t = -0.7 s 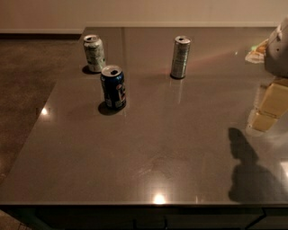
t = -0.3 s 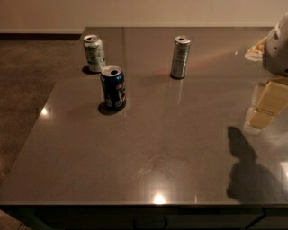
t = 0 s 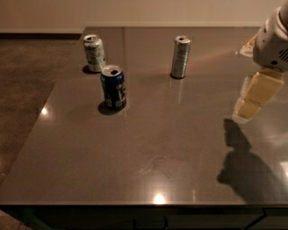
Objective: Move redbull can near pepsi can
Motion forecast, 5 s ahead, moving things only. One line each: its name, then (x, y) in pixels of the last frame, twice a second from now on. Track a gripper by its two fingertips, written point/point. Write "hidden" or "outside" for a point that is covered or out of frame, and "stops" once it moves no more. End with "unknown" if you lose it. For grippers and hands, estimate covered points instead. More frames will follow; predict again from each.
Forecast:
slim silver Red Bull can: (180, 57) (180, 57) (180, 57) (180, 57) (180, 57) (180, 57) (180, 57) (181, 57) (182, 57) (176, 57) (165, 61)
robot gripper with yellow fingers: (238, 120)/(241, 52) (220, 103)/(236, 47) (206, 89)/(229, 43) (195, 77)/(221, 39) (184, 65)/(213, 36) (175, 59)/(204, 34) (171, 56)/(197, 33) (170, 54)/(190, 35) (174, 51)/(180, 41) (169, 52)/(176, 41) (159, 58)/(166, 44)

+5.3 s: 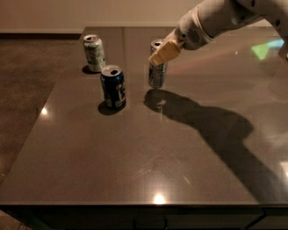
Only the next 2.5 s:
slim silver Red Bull can: (158, 64) (150, 71) (142, 78) (137, 84) (136, 85) (135, 86)
robot gripper with yellow fingers: (152, 62)/(159, 47) (144, 69)/(152, 52) (136, 77)/(144, 58) (131, 85)/(139, 62) (129, 90)/(138, 60) (129, 94)/(137, 60)

